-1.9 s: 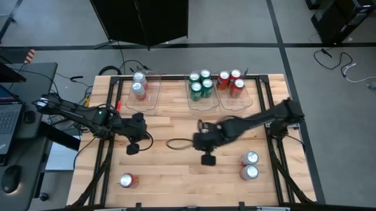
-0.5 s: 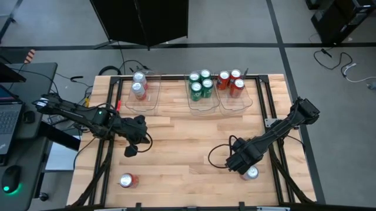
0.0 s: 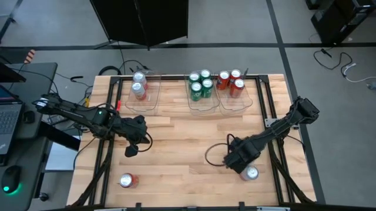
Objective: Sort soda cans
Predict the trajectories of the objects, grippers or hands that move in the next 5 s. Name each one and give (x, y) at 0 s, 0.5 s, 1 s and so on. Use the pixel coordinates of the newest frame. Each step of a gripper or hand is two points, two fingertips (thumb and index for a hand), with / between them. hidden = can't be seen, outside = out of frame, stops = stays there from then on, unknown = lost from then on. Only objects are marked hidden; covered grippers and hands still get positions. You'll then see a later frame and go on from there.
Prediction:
robot's left gripper: (150, 142)/(150, 143) (148, 141)/(148, 141) (147, 145)/(147, 145) (146, 146)/(146, 146) (146, 147)/(146, 147) (146, 146)/(146, 146) (151, 143)/(151, 143) (161, 130)/(161, 130) (167, 123)/(167, 127) (171, 120)/(170, 131) (176, 122)/(177, 132)
robot's right gripper: (244, 162)/(252, 154) (211, 144)/(217, 136) (187, 131)/(191, 121) (183, 133)/(186, 122) (178, 136)/(181, 123) (184, 127)/(185, 120) (188, 131)/(188, 130) (196, 127)/(196, 127) stops

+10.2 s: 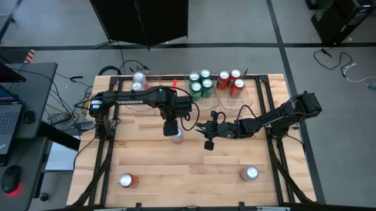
silver and red soda can: (177, 135) (177, 135) (177, 135) (177, 135) (177, 135) (177, 135) (177, 135) hidden hidden (153, 79) (152, 79)
robot's left gripper: (173, 118)/(173, 124) (174, 124)/(174, 125) (177, 126)/(178, 137) (178, 127)/(178, 140) (178, 127)/(178, 140) (176, 125)/(176, 139) (177, 128)/(178, 141) (172, 123)/(170, 134) (164, 96)/(163, 107) (152, 72)/(153, 83) (151, 74)/(150, 83)

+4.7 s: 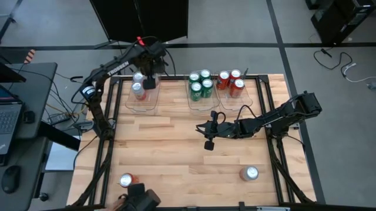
human hand: (126, 200)/(122, 197) (128, 193)/(122, 190) (131, 191)/(126, 188) (133, 189)/(127, 184) (131, 188)/(123, 181) (128, 192)/(119, 184) (130, 198)/(120, 188) outside outside outside outside
robot's left gripper: (150, 72)/(151, 82) (150, 74)/(149, 84) (152, 79)/(151, 88) (153, 75)/(152, 85) (149, 70)/(149, 83) (141, 67)/(141, 80) (146, 69)/(149, 83) (157, 91)/(158, 106) (175, 105)/(174, 117) (178, 125)/(178, 127) (179, 140)/(179, 141)
robot's right gripper: (196, 130)/(197, 127) (196, 130)/(197, 127) (196, 128)/(197, 125) (196, 128)/(197, 125) (196, 128)/(197, 125) (196, 128)/(197, 125) (196, 128)/(197, 125) (197, 130)/(197, 127) (199, 142)/(199, 139) (211, 155)/(210, 153) (239, 168)/(240, 160)

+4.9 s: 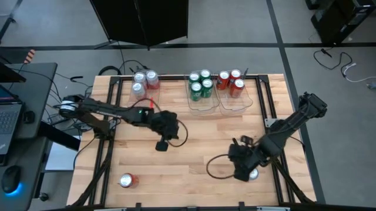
silver and red soda can: (249, 173) hidden hidden hidden (210, 147) hidden hidden hidden hidden hidden (180, 131)
robot's left gripper: (179, 138)/(178, 138) (178, 148)/(177, 149) (176, 153)/(176, 154) (174, 154)/(174, 154) (169, 152)/(169, 152) (160, 147)/(160, 147) (158, 146)/(158, 146) stops
robot's right gripper: (233, 163)/(234, 158) (251, 176)/(256, 162) (252, 180)/(256, 165) (242, 173)/(245, 162) (213, 147)/(215, 135) (191, 137)/(191, 126) (188, 135)/(188, 125) (184, 137)/(183, 125) (183, 137)/(182, 124) (187, 135)/(185, 122) (191, 124)/(191, 119)

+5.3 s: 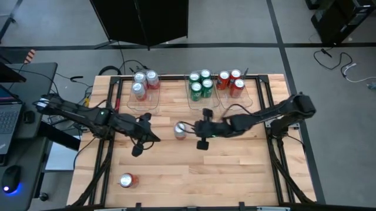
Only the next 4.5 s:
silver and red soda can: (180, 131) (180, 131) (180, 131) (180, 131) (180, 131) (177, 127) (173, 122) hidden hidden hidden
robot's left gripper: (160, 140)/(160, 140) (166, 131)/(166, 132) (178, 127)/(178, 137) (177, 121)/(176, 136) (181, 121)/(181, 135) (181, 122)/(181, 135) (175, 119)/(173, 129) (168, 95)/(169, 106) (152, 80)/(154, 90) (150, 82)/(152, 91)
robot's right gripper: (192, 127)/(192, 127) (201, 133)/(201, 133) (204, 136)/(204, 135) (203, 138)/(204, 135) (203, 139)/(204, 136) (203, 139)/(204, 136) (203, 139)/(204, 135) (203, 139)/(204, 136) stops

